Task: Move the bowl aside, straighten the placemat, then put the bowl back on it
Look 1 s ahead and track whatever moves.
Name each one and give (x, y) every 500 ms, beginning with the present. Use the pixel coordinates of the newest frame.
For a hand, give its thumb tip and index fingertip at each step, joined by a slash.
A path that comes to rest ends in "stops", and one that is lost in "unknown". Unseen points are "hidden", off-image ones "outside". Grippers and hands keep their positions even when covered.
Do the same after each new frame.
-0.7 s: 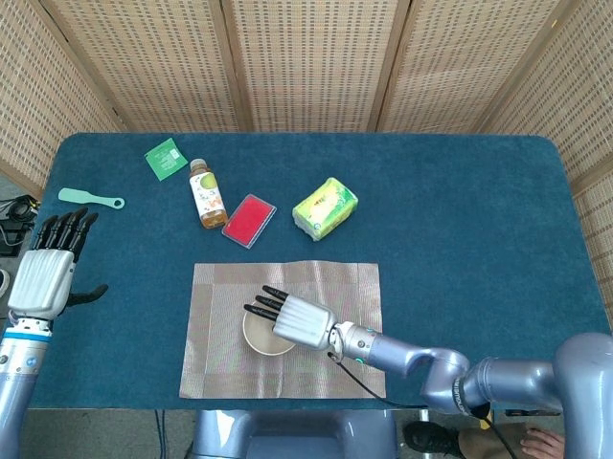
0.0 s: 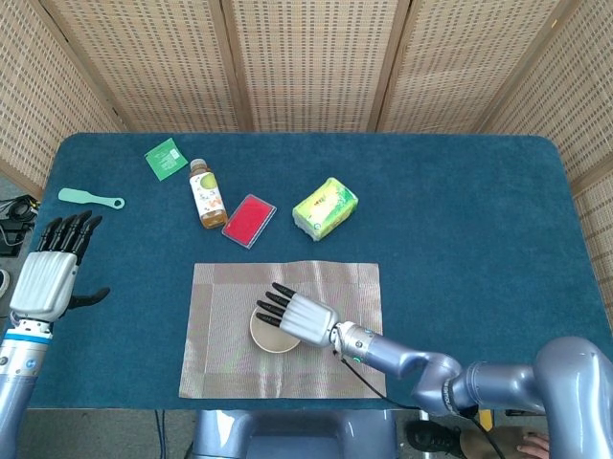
left robot hand: (108, 289)/(101, 217) (99, 298)/(88, 226) (81, 321)/(65, 251)
right robot hand: (287, 331)/(257, 315) (380, 297)/(345, 245) (477, 304)/(474, 241)

